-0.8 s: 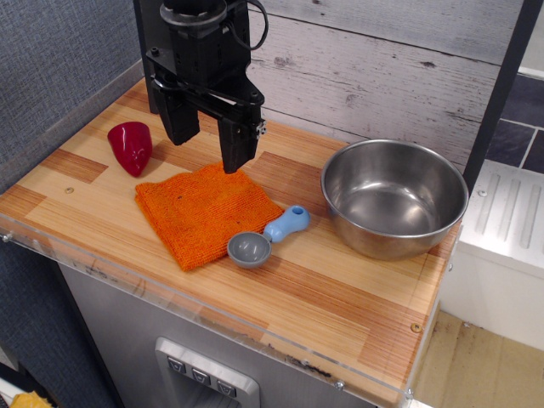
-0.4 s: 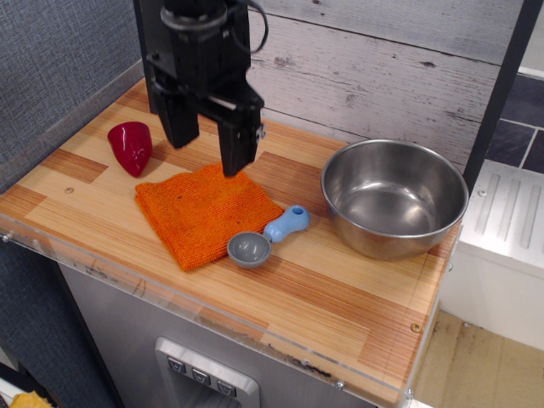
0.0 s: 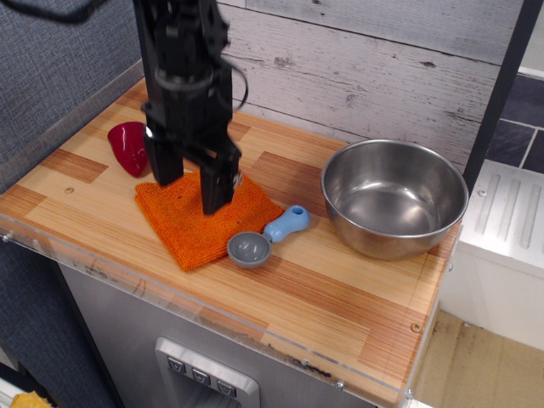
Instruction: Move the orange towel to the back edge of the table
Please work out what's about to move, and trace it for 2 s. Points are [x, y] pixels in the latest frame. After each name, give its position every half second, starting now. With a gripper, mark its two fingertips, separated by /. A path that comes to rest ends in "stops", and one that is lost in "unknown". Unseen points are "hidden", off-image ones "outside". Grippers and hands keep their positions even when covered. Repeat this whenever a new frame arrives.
orange towel: [207, 213] [217, 201] [233, 182] [258, 154] [283, 125]
black robot gripper: [169, 181]/[214, 209] [178, 185]/[220, 211] [194, 166]/[235, 190] [220, 112]/[265, 132] [246, 59]/[295, 75]

